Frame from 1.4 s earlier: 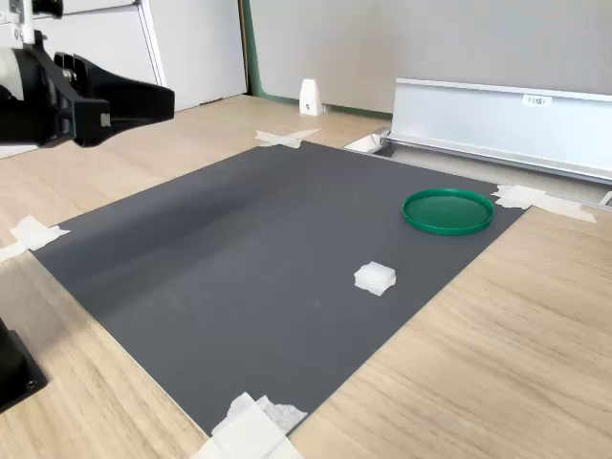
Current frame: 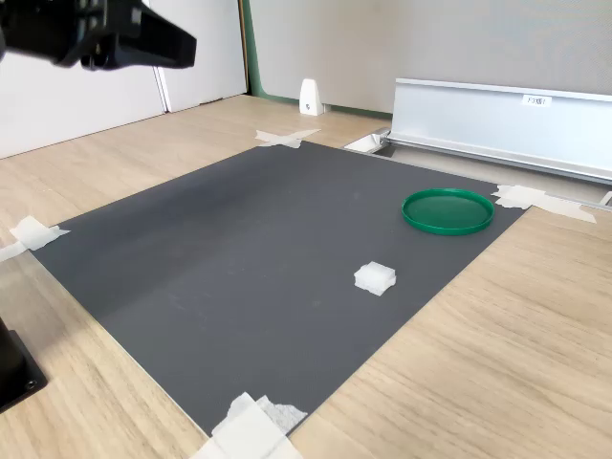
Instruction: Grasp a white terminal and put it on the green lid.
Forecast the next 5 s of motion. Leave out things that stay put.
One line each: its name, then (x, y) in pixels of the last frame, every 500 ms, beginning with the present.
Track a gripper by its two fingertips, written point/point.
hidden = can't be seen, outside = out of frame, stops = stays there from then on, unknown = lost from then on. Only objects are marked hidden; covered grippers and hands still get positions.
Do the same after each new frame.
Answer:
white terminal block: (375, 278) (375, 278) (375, 278) (375, 278) (375, 278) (375, 278) (375, 278) (375, 278) (375, 278) (377, 278) (383, 259)
black robot gripper: (190, 51)/(195, 54) (211, 78)/(218, 80) (249, 111)/(260, 111) (303, 135)/(335, 136) (332, 115)/(416, 123) (336, 162)/(414, 179) (336, 223)/(409, 248) (337, 265)/(408, 292) (346, 272)/(411, 296) (362, 271)/(399, 285) (367, 252)/(405, 265)

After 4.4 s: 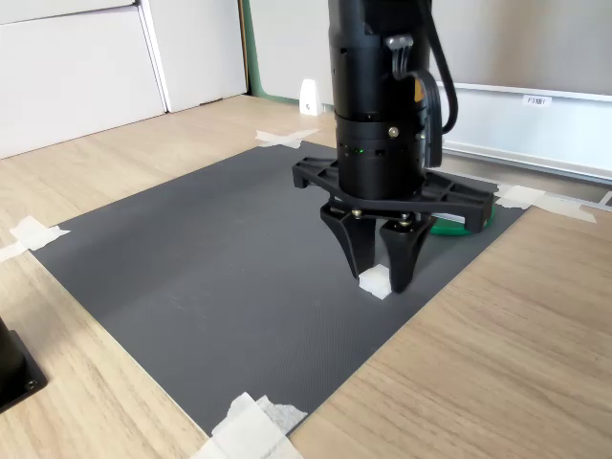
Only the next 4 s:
white terminal block: (378, 281) (376, 267) (411, 228) (447, 189) (447, 204) stops
black robot gripper: (362, 273)/(400, 288) (360, 259)/(398, 273) (394, 224)/(432, 232) (429, 188)/(466, 191) (430, 203)/(466, 207) (402, 134)/(427, 134) (360, 76)/(374, 73) (285, 106)/(294, 106) (240, 156)/(246, 160)

